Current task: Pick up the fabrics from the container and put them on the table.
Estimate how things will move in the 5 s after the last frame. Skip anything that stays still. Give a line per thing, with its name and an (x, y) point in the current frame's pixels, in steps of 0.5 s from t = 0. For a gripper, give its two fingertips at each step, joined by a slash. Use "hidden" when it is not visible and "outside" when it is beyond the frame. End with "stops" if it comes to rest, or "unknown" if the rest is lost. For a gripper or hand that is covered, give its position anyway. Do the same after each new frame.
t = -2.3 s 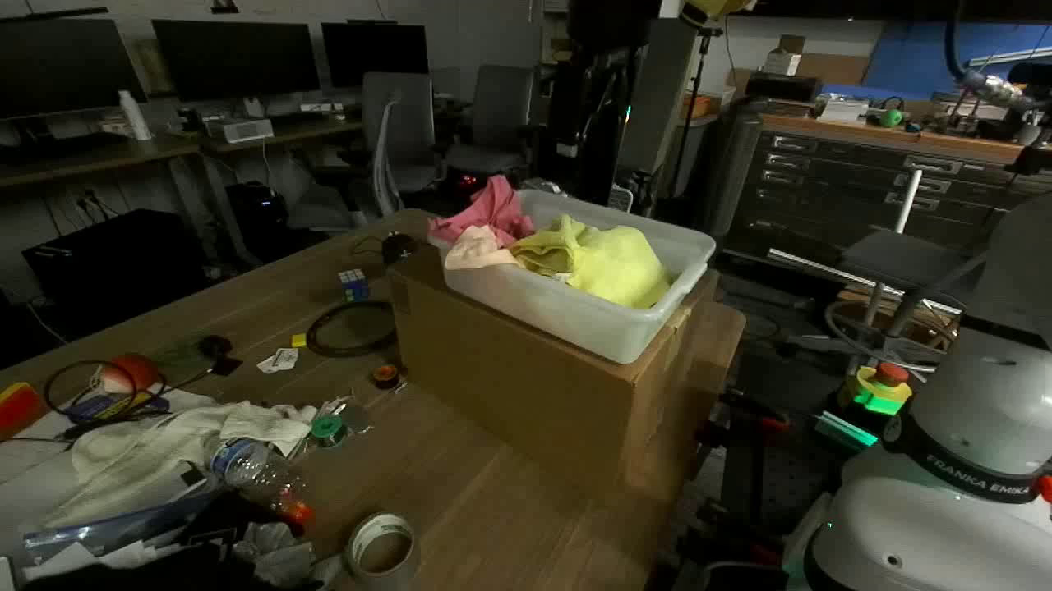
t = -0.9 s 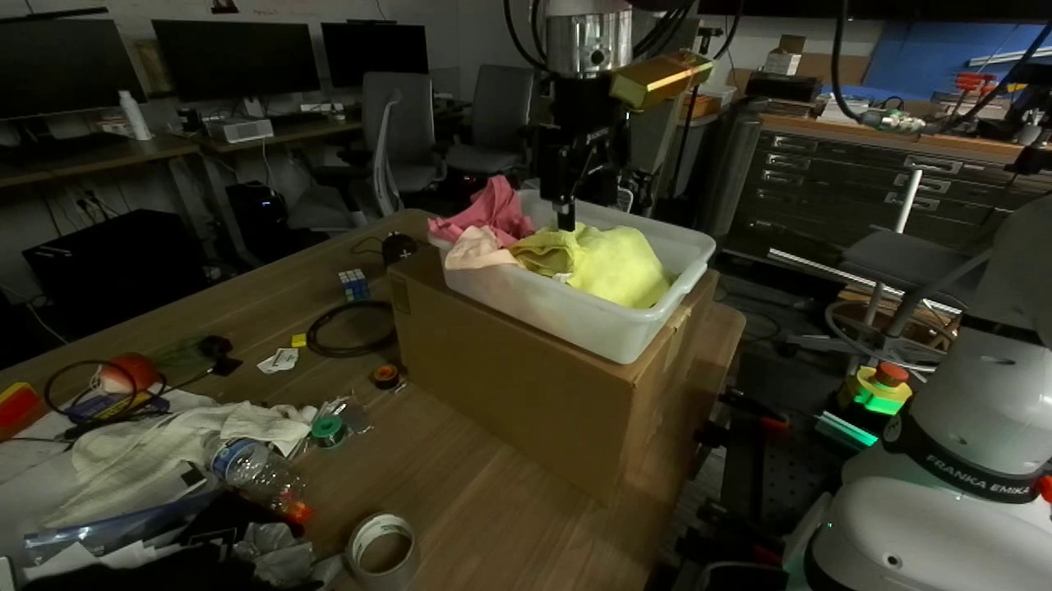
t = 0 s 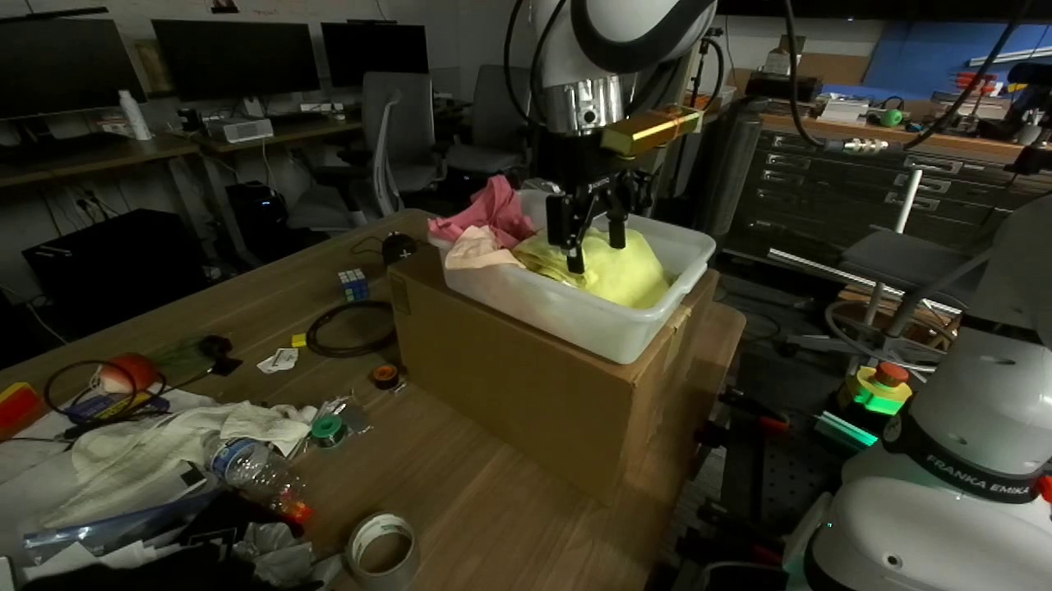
yellow towel: (597, 264) (598, 268) (600, 271) (601, 271) (600, 241) (600, 180) (608, 86) (577, 52) (459, 93) (341, 135) (404, 470)
pale green towel: hidden hidden hidden hidden hidden (594, 228) (591, 155) (558, 134) (467, 196) (376, 259) (445, 532)
gripper: (616, 247)/(578, 270) (603, 249)/(569, 273) (588, 256)/(557, 283) (580, 267)/(559, 284) (577, 246)/(570, 251) (590, 177)/(583, 180) (607, 56)/(600, 58) (593, 22)/(586, 25) (476, 54)/(471, 60) (357, 126)/(350, 133) (379, 138)/(369, 182)

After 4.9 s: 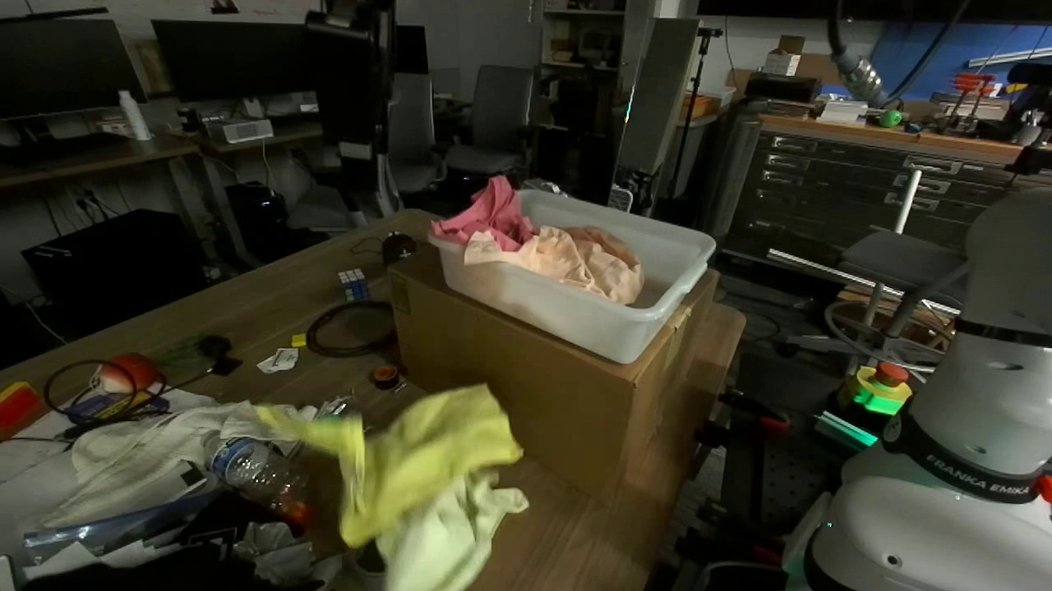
yellow towel: (404, 455) (403, 507) stops
gripper: (370, 146)/(360, 180) (423, 107)/(401, 155) (514, 135)/(483, 171) (567, 187)/(535, 217) (580, 202)/(551, 231) (565, 209)/(548, 240) (542, 211)/(535, 245) (531, 222)/(522, 254) (533, 230)/(521, 263) (539, 246)/(525, 279) (542, 261)/(527, 289)

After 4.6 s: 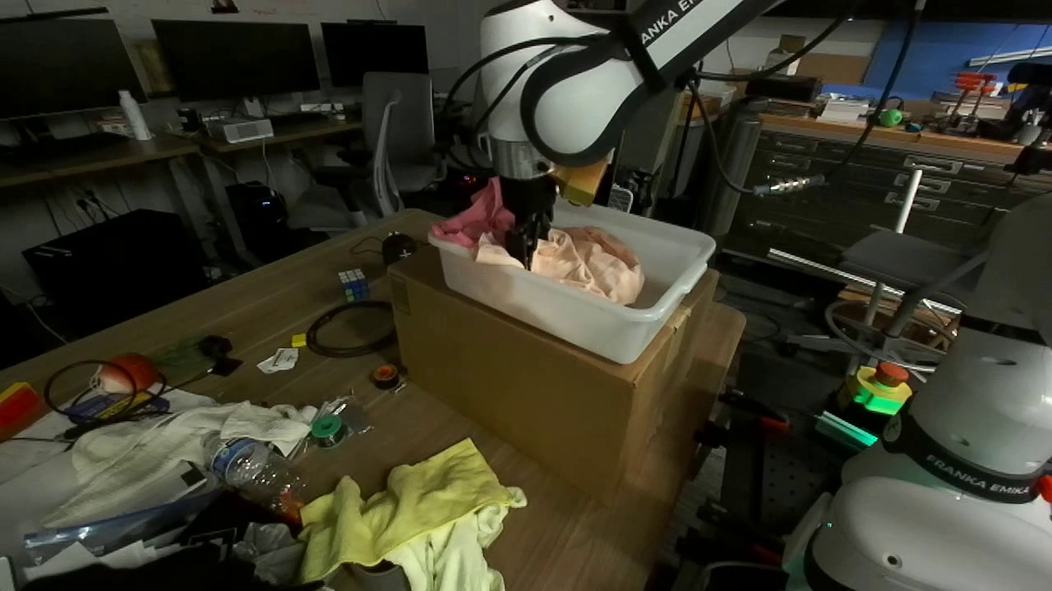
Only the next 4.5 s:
peach cloth: (565, 268) (570, 269) (572, 267) (562, 241) (556, 172) (556, 121) (510, 138) (442, 243) (428, 442) (421, 548)
pink cloth: (488, 223) (488, 226) (490, 223) (484, 200) (474, 140) (457, 99) (379, 128) (289, 255) (313, 467) (325, 581)
gripper: (540, 250)/(525, 283) (541, 264)/(527, 288) (541, 267)/(536, 273) (547, 212)/(544, 215) (558, 81)/(553, 84) outside outside/(495, 2) (365, 71)/(359, 72) (343, 133)/(318, 144) (371, 138)/(336, 155)

